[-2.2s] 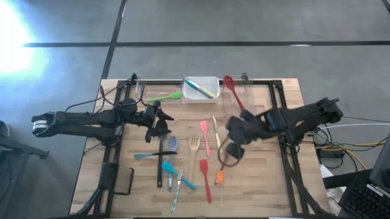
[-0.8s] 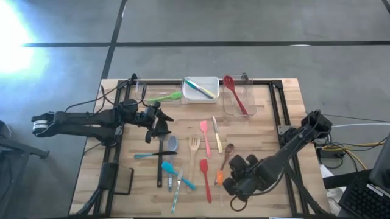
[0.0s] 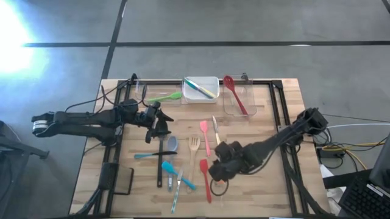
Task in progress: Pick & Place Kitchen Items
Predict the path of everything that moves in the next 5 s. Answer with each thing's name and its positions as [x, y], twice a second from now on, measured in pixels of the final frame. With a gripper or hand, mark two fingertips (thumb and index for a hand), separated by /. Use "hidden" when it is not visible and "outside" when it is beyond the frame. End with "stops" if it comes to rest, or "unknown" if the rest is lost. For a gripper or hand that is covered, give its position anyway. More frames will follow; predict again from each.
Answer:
orange silicone brush with clear handle: [221, 187] [221, 187] [221, 187] [221, 187] hidden hidden hidden [230, 157] [216, 144] [199, 136] [184, 129]
robot's right gripper: [214, 162]/[218, 157] [218, 162]/[225, 158] [221, 177]/[227, 172] [219, 189]/[225, 181] [221, 187]/[228, 181] [225, 179]/[226, 179] [236, 174]/[236, 174] [225, 154]/[225, 154] [211, 140]/[212, 140] [188, 136]/[188, 136] [175, 126]/[175, 126]

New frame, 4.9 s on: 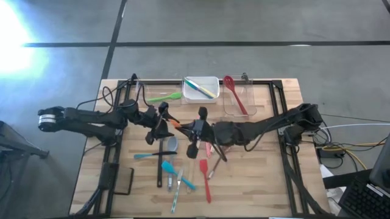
orange silicone brush with clear handle: [185, 130] [182, 128] [179, 126] [175, 120] [170, 108] [166, 96] [155, 78] [155, 79] [158, 85] [160, 90] [162, 93]
robot's left gripper: [180, 122]/[175, 134] [181, 122]/[175, 135] [179, 126]/[177, 130] [178, 128]/[178, 129] [179, 129]/[179, 130] [175, 102]/[175, 103] [151, 78]/[151, 79] [155, 85]/[155, 86] [153, 90]/[153, 90] [156, 93]/[156, 93] [158, 95]/[158, 96]
robot's right gripper: [176, 127]/[176, 127] [171, 121]/[171, 121] [170, 120]/[170, 120] [170, 121]/[170, 120] [193, 131]/[195, 126] [222, 129]/[225, 127] [225, 124]/[227, 122] stops

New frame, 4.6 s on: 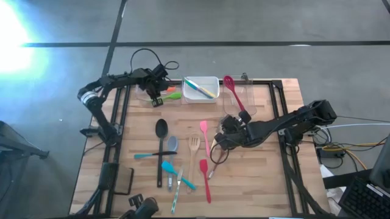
hand on the left: outside outside outside outside outside outside outside [10, 36]/[10, 43] [1, 71]/[1, 80] outside outside
robot's left gripper: [157, 94]/[157, 95] [158, 93]/[159, 95] [151, 89]/[152, 94] [153, 80]/[155, 85] [153, 90]/[155, 96] [151, 121]/[152, 126] [147, 144]/[148, 150] [147, 150]/[148, 155] stops

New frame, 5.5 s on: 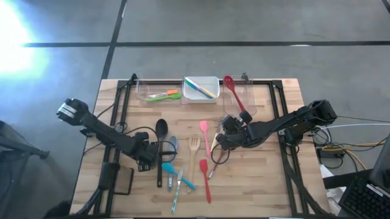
black knife with blue handle: [155, 155] [155, 154] [155, 153] [155, 146] [165, 135] [172, 130] [173, 130] [174, 130] stops
robot's left gripper: [149, 150]/[150, 158] [150, 151]/[150, 158] [149, 153]/[149, 155] [146, 148]/[146, 150] [167, 135]/[168, 137] [177, 132]/[177, 133] [178, 134]/[178, 135] [178, 137]/[177, 139] [179, 132]/[179, 134] stops
robot's right gripper: [225, 122]/[226, 121] [225, 122]/[226, 121] [225, 122]/[226, 121] [225, 122]/[226, 121] [222, 121]/[223, 120] [200, 128]/[201, 126] [197, 132]/[198, 130] [192, 133]/[193, 131] [179, 142]/[182, 134] [174, 135]/[179, 127] [174, 128]/[179, 121]

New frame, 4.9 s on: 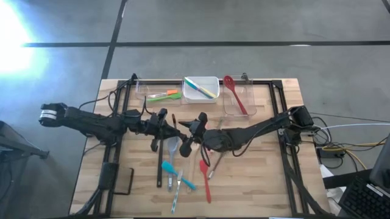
black knife with blue handle: [175, 128] [176, 128] [176, 128] [181, 122] [194, 119] [203, 113] [206, 89] [208, 74] [207, 73] [204, 75] [201, 80]
robot's left gripper: [180, 132]/[180, 134] [180, 132]/[180, 133] [180, 131]/[180, 135] [180, 130]/[180, 135] [181, 128]/[179, 138] [181, 127]/[179, 139] [181, 127]/[179, 138] [181, 124]/[180, 136] [181, 119]/[181, 131] stops
robot's right gripper: [174, 129]/[179, 122] [174, 127]/[176, 125] [175, 125]/[175, 125] [179, 124]/[179, 123] [193, 119]/[193, 118] [204, 114]/[205, 114] [206, 91]/[206, 90] [207, 77]/[207, 76] [208, 74]/[208, 74] [203, 76]/[203, 75] [197, 84]/[197, 83]

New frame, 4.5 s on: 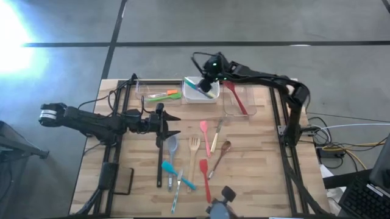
black knife with blue handle: [204, 75] [201, 80] [199, 86] stops
robot's right gripper: [203, 76]/[203, 75] [197, 84]/[197, 83] [198, 87]/[199, 85] [195, 86]/[197, 83] [190, 74]/[192, 73] [190, 75]/[191, 73] [190, 75]/[191, 73] [191, 78]/[192, 77] [191, 90]/[192, 89] [190, 103]/[191, 101] [207, 123]/[208, 122]

